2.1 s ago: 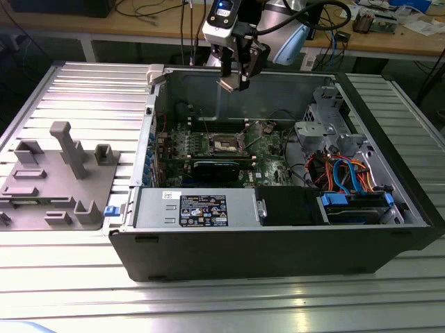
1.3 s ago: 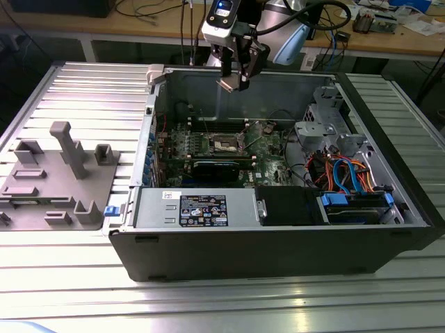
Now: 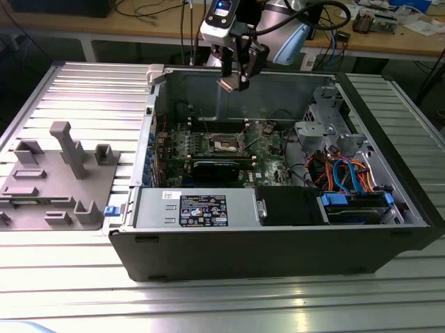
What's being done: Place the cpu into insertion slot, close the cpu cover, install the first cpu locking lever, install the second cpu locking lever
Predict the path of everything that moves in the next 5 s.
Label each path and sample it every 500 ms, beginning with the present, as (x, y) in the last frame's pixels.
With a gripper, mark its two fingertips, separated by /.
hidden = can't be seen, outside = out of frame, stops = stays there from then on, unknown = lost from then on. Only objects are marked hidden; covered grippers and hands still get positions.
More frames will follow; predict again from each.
silver CPU chip: (231, 83) (231, 83) (231, 84) (232, 84) (232, 85) (232, 87) (231, 88) stops
gripper: (240, 90)/(227, 79) (240, 91)/(227, 79) (240, 91)/(228, 79) (240, 92)/(228, 81) (239, 94)/(229, 82) (238, 95)/(229, 83) (237, 97)/(229, 84) (235, 100)/(228, 87) stops

